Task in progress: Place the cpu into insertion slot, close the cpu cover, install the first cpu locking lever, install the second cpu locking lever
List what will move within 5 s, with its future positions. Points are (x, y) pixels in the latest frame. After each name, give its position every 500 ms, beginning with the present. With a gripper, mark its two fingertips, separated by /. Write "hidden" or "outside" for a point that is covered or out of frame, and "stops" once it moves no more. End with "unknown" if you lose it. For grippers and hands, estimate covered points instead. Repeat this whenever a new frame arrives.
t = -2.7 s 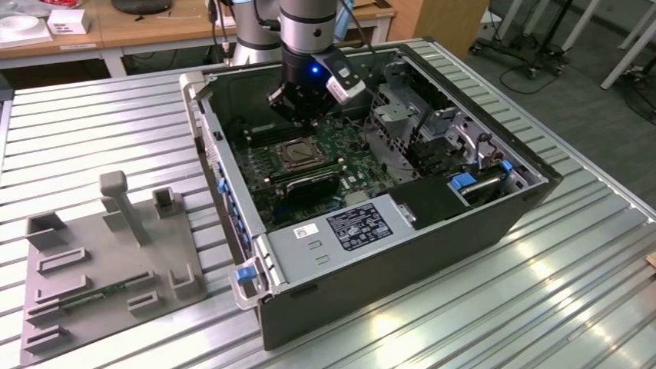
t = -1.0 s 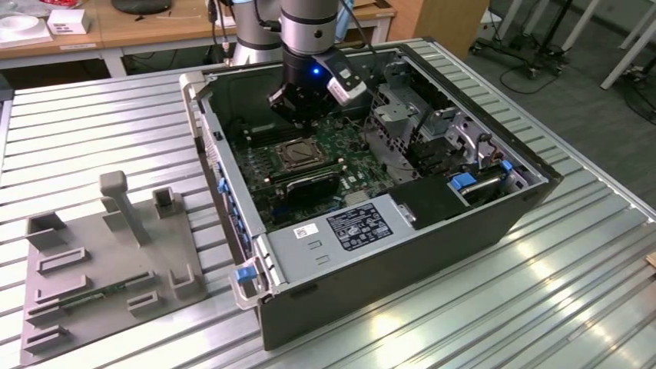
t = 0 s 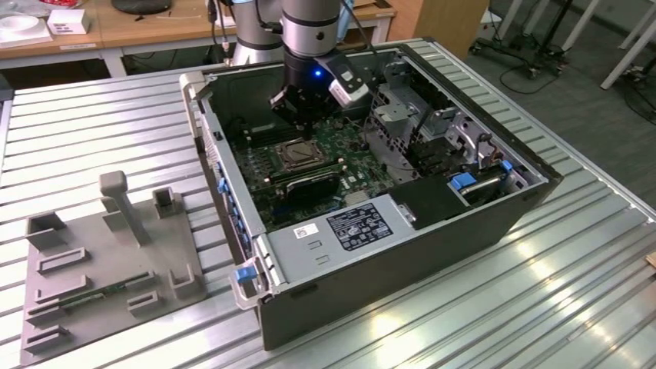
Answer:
gripper: (307, 140)/(307, 140) (307, 140)/(307, 140) (308, 141)/(308, 141) (309, 142)/(309, 142) (310, 144)/(310, 144) (310, 146)/(310, 146) (306, 148)/(306, 148) (304, 151)/(303, 151) (301, 154)/(301, 154) (299, 157)/(299, 157) (297, 160)/(296, 160)

